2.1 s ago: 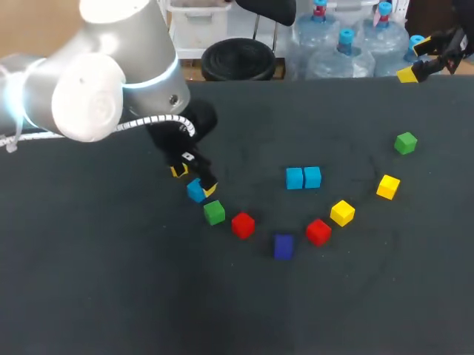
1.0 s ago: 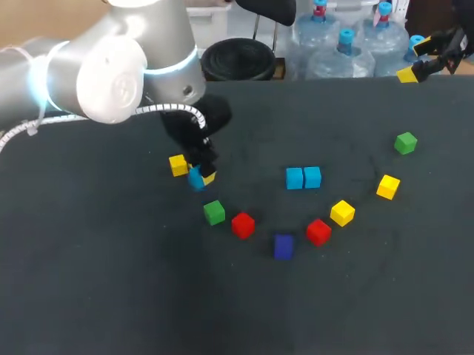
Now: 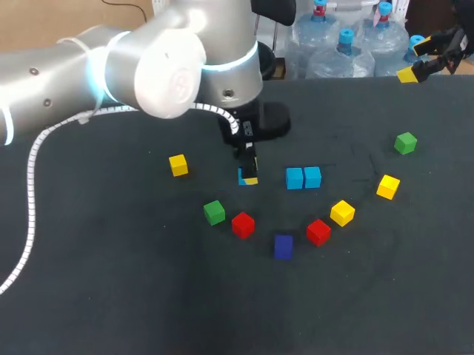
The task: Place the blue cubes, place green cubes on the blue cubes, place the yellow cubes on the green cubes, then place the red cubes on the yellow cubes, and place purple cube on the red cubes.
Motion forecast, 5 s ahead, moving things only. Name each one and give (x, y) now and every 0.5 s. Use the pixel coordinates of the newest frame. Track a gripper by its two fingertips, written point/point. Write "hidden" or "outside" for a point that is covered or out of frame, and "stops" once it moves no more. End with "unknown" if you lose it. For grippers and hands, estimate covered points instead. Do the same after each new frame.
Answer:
light blue cube: (247, 175) (252, 178) (255, 183) (255, 183) (255, 183) (256, 184) (258, 184) (264, 184) (269, 185) (273, 182) (276, 178)
robot's left gripper: (253, 170)/(252, 181) (257, 175)/(257, 185) (257, 167)/(259, 186) (243, 159)/(246, 188) (246, 170)/(250, 199) (246, 173)/(249, 192) (248, 177)/(249, 186) (253, 175)/(253, 184) (262, 176)/(260, 185) (263, 169)/(261, 179) (270, 167)/(267, 176)

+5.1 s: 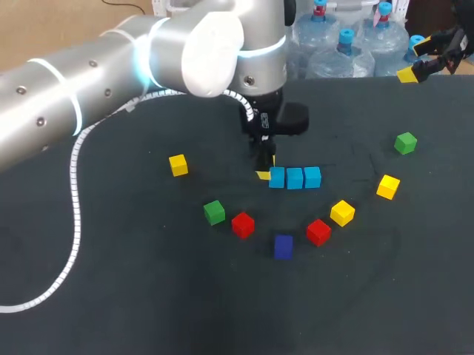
robot's left gripper: (270, 168)/(267, 176) (269, 167)/(266, 176) (268, 169)/(265, 177) (269, 170)/(266, 179) (269, 168)/(267, 177) (268, 170)/(266, 178) (269, 170)/(267, 179) (270, 163)/(263, 188) (261, 152)/(255, 177) (227, 153)/(231, 177) (209, 169)/(226, 194)

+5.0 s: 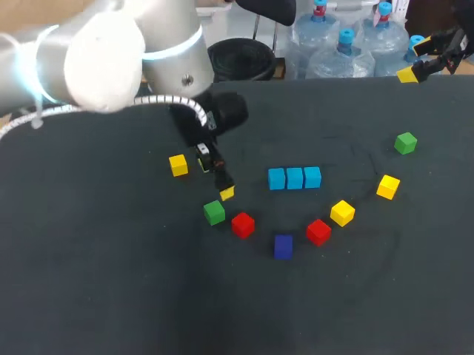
green cube: (214, 213) (214, 213) (214, 213) (213, 210) (218, 194) (235, 175) (252, 159) (263, 156) (274, 159) (284, 157) (284, 155)
robot's left gripper: (209, 169)/(226, 194) (205, 186)/(223, 219) (200, 193)/(217, 224) (207, 198)/(216, 217) (212, 181)/(215, 192) (235, 153)/(235, 165) (253, 153)/(253, 165) (267, 149)/(267, 160) (275, 152)/(275, 163) (284, 151)/(285, 161) (281, 149)/(282, 158)

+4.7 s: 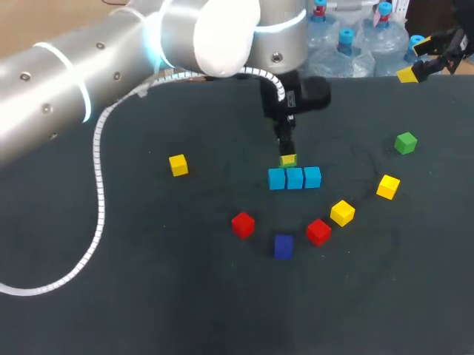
green cube: (287, 157) (281, 155) (272, 160) (278, 163) (282, 166) stops
robot's left gripper: (287, 151)/(289, 160) (281, 149)/(282, 158) (269, 156)/(273, 165) (281, 154)/(286, 164) (283, 159)/(285, 169) (281, 161)/(283, 171) (282, 158)/(283, 169) (283, 158)/(284, 168) (285, 162)/(286, 172) stops

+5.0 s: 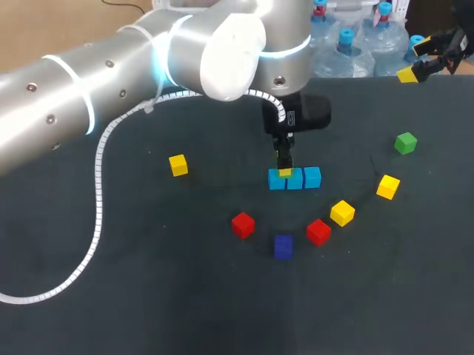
green cube: (285, 167) (285, 167) (285, 166) (285, 165) (290, 177) (295, 188) (299, 200) (298, 212) stops
robot's left gripper: (285, 162)/(286, 172) (284, 155)/(286, 184) (281, 147)/(282, 177) (285, 148)/(285, 175) (285, 159)/(285, 164) (285, 160)/(284, 165) (284, 152)/(283, 176) (290, 157)/(285, 185) (289, 167)/(291, 195) (290, 186)/(295, 219) (300, 192)/(303, 230)

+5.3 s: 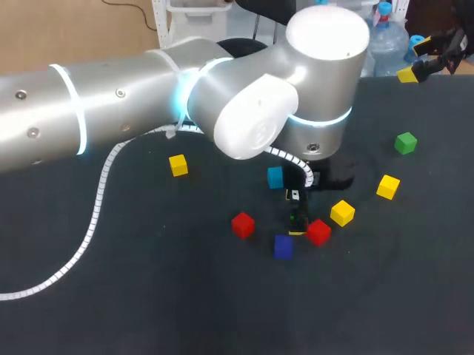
green cube: (298, 212) (301, 214) (294, 199) (286, 184) (280, 170) (281, 164) (282, 162) (284, 166) stops
robot's left gripper: (293, 197)/(296, 232) (292, 206)/(293, 218) (290, 205)/(291, 217) (266, 186)/(267, 197) (273, 161)/(272, 172) (274, 152)/(272, 163) (275, 156)/(274, 166) (277, 159)/(275, 169) (278, 157)/(275, 173) (277, 154)/(273, 184) (285, 154)/(281, 183)

